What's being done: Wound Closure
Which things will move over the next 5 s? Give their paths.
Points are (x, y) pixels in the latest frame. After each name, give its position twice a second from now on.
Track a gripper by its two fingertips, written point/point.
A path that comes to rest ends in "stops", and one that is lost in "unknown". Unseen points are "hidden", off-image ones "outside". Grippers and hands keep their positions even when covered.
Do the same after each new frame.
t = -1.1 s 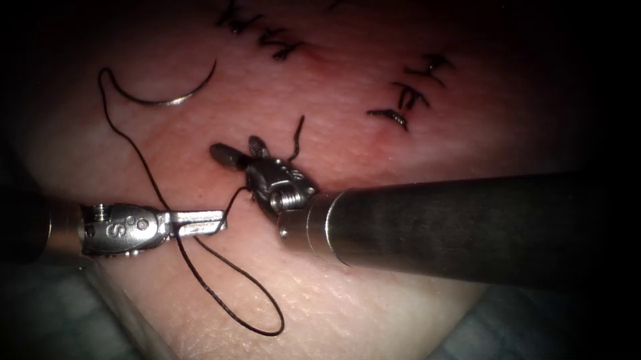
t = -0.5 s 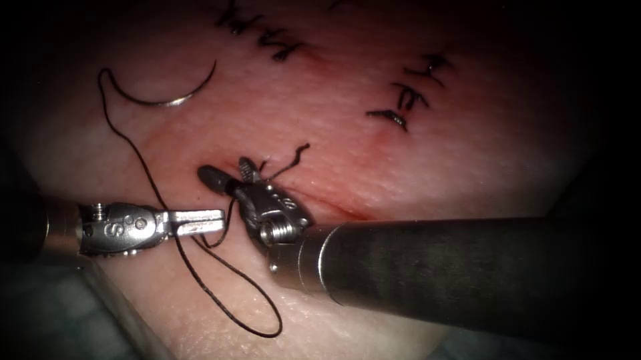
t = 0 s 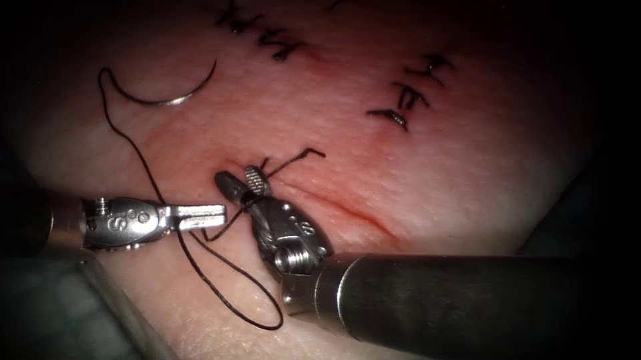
black suture thread: (204, 214) (207, 214) (212, 216) (213, 218) (213, 221) (213, 223) (210, 192) (213, 174) (218, 163) (214, 152) (223, 130)
left gripper: (225, 209)/(225, 221) (238, 207)/(238, 219) (245, 212)/(245, 224) (246, 220)/(245, 233) (248, 227)/(247, 239) (243, 236)/(242, 248) (247, 171)/(247, 182) (246, 89)/(247, 99) (268, 57)/(268, 66) (282, 17)/(282, 26) outside
right gripper: (217, 174)/(249, 167) (252, 174)/(283, 170) (289, 156)/(324, 166) (285, 145)/(314, 153) (281, 137)/(314, 147) (302, 140)/(307, 142) (289, 153)/(294, 155) (272, 167)/(277, 167) (266, 182)/(271, 180) (253, 198)/(258, 195) (245, 217)/(251, 213)

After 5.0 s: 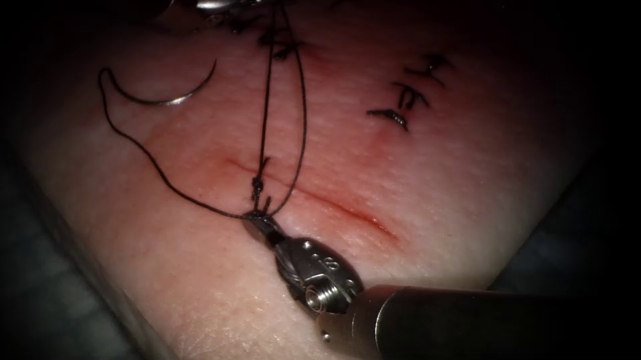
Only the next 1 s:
right gripper: (245, 217)/(251, 213) (233, 215)/(239, 211) (229, 219)/(235, 215)

